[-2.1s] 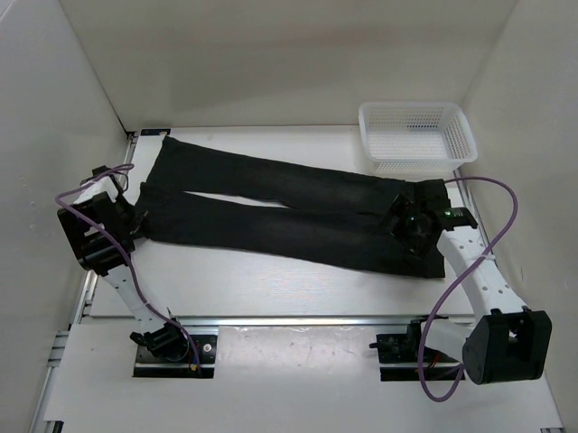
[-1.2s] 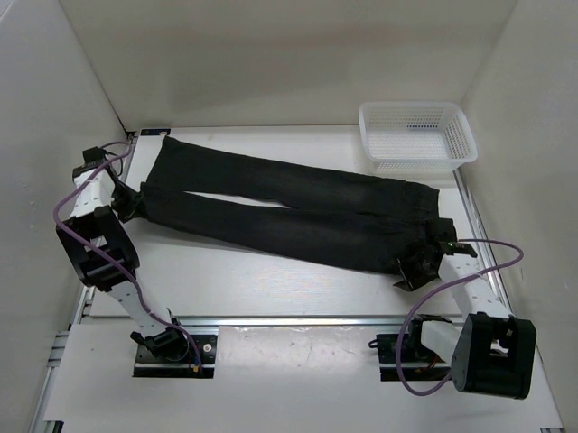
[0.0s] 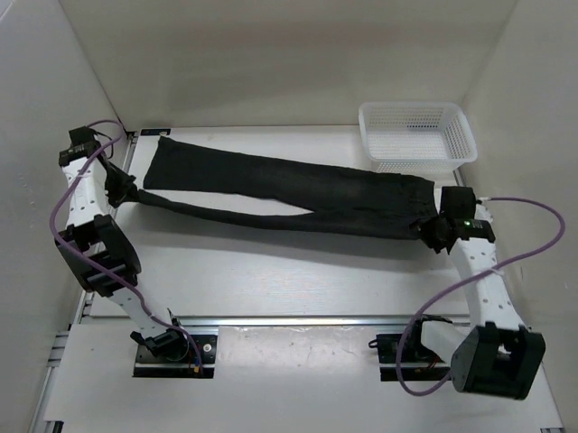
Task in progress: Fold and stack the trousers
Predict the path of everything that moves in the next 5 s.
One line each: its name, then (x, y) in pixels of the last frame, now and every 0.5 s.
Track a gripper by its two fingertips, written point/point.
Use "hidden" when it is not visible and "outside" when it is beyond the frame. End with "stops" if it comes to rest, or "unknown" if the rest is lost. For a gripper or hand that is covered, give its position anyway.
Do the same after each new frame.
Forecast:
black trousers: (294, 193) (295, 212) (306, 220) (317, 224) (316, 222) (316, 215) (316, 215) (316, 214) (315, 210) (312, 205) (298, 232)
robot's left gripper: (135, 199)/(135, 198) (119, 197)/(119, 196) (128, 190)/(129, 189) (156, 163)/(157, 163) (172, 153)/(172, 153) (178, 147)/(192, 137) (165, 147)/(166, 146) (162, 204)/(180, 188) (179, 185)/(179, 185) (172, 190)/(172, 190) (150, 225)/(150, 225)
robot's right gripper: (425, 236)/(425, 236) (438, 255)/(438, 255) (443, 269)/(443, 269) (439, 248)/(439, 248) (436, 241)/(436, 241) (432, 220)/(435, 223) (427, 231)/(435, 238) (399, 254)/(412, 277) (402, 254)/(402, 255) (410, 241)/(411, 243) (411, 257)/(413, 260)

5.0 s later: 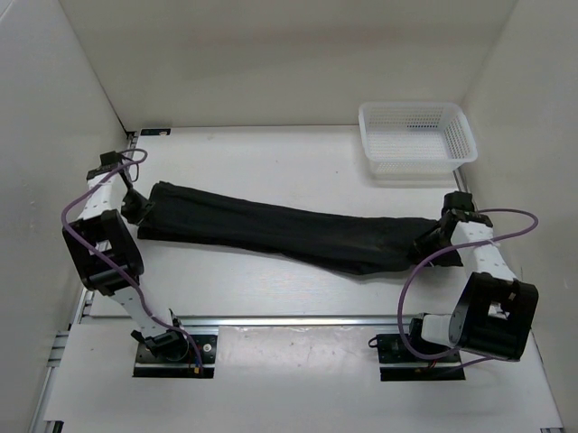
black trousers: (298, 232) (298, 235) (298, 235) (296, 235) (290, 234) (295, 236) (303, 238) (310, 241) (306, 239) stops
robot's left gripper: (150, 225)/(150, 225) (134, 230)/(149, 213) (132, 238)/(150, 216) (143, 243)/(155, 228) (131, 217)/(134, 214) (147, 180)/(151, 177) (221, 183)/(225, 182) (254, 203)/(258, 201) (258, 235)/(282, 233) (271, 236)/(286, 238) (275, 237)/(276, 238)
robot's right gripper: (411, 257)/(413, 260) (413, 243)/(431, 265) (419, 225)/(438, 247) (418, 226)/(436, 249) (418, 227)/(437, 250) (418, 228)/(436, 251) (416, 234)/(435, 256) stops

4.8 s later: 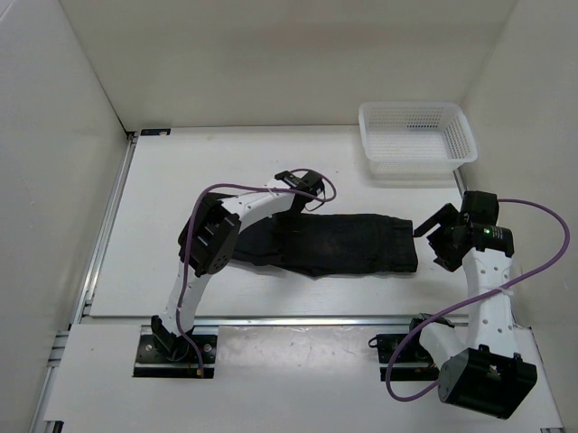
black trousers: (303, 238) (303, 238) (303, 238) (303, 238) (303, 238) (303, 238) (303, 238) (303, 238) (303, 238) (292, 236) (274, 225)
robot's left gripper: (275, 237)/(280, 237) (273, 229)/(273, 229) (268, 238)/(278, 242) (279, 221)/(302, 227) (274, 229)/(279, 230) (276, 220)/(276, 220) (274, 229)/(298, 232) (217, 209)/(224, 207) (181, 233)/(205, 219) (197, 232)/(198, 232) (195, 168)/(197, 168)
robot's right gripper: (417, 236)/(436, 258) (417, 236)/(436, 258) (417, 236)/(436, 258) (416, 237)/(435, 260) (416, 237)/(435, 260) (415, 238)/(434, 260) (414, 239)/(433, 261) (419, 248)/(425, 254) (413, 245)/(426, 260) stops

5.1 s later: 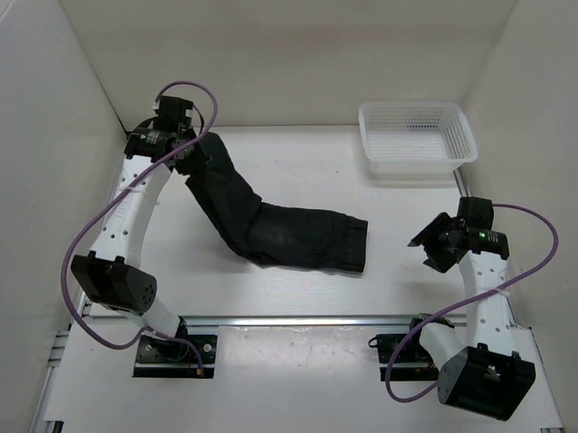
black trousers: (271, 222) (299, 230) (309, 237) (312, 239) (311, 233) (322, 233) (331, 236) (331, 239) (331, 242) (321, 240) (295, 230)
robot's left gripper: (203, 167)/(204, 166) (299, 194)/(301, 194) (331, 212)/(361, 212) (256, 194)/(285, 187) (242, 211)/(271, 205) (237, 203)/(265, 196) (274, 222)/(283, 221) (282, 250)/(282, 250) (303, 199)/(303, 199) (288, 225)/(288, 225) (239, 211)/(239, 211)
robot's right gripper: (411, 244)/(425, 260) (411, 245)/(425, 261) (409, 244)/(424, 259) (353, 239)/(375, 248) (339, 237)/(339, 237) (362, 224)/(364, 224) (381, 231)/(382, 231) (378, 260)/(378, 260) (378, 219)/(378, 219) (373, 239)/(373, 239) (328, 218)/(328, 218)

